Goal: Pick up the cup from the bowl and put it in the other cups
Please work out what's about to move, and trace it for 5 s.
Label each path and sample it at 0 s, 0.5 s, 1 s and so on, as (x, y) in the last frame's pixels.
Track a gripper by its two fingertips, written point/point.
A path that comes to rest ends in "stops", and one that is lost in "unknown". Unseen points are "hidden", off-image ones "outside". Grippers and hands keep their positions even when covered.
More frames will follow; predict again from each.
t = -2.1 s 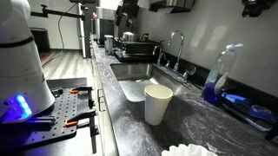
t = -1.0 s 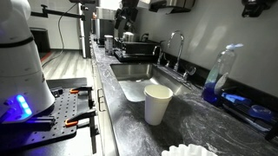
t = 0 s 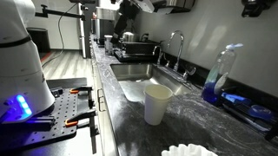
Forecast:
black robot gripper: (112, 42)/(115, 44) (99, 43)/(109, 50) (93, 44)/(112, 49) (91, 45)/(112, 51) (96, 55)/(122, 62) (101, 65)/(133, 73) (100, 73)/(139, 84) (99, 78)/(142, 92) (108, 93)/(153, 111) (130, 125)/(190, 144) (151, 149)/(229, 154)

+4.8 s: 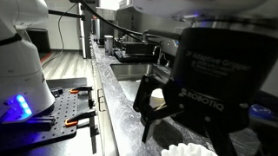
white paper cup stack: hidden hidden hidden hidden hidden (238, 101) (196, 73) (180, 68) (177, 65) (171, 65) (163, 71)
black robot gripper: (144, 142)/(217, 154) (163, 154)/(244, 154) (195, 154)/(258, 154) (220, 150)/(265, 150) (221, 120)/(243, 120) (210, 86)/(216, 86) (174, 64)/(179, 63) (161, 58)/(166, 57) (160, 55)/(164, 54) (156, 56)/(160, 55) (150, 61)/(153, 61)

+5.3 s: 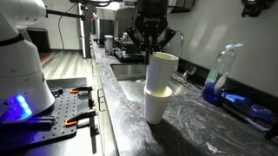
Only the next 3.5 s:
white paper cup stack: (160, 74) (161, 82) (164, 88) (162, 93) (161, 97) (159, 99) (158, 101) (158, 101)
black robot gripper: (147, 65)/(150, 65) (149, 72)/(152, 72) (153, 79)/(157, 79) (150, 84)/(154, 83) (148, 87)/(152, 87) (142, 86)/(154, 86) (132, 81)/(159, 81) (129, 68)/(159, 67)

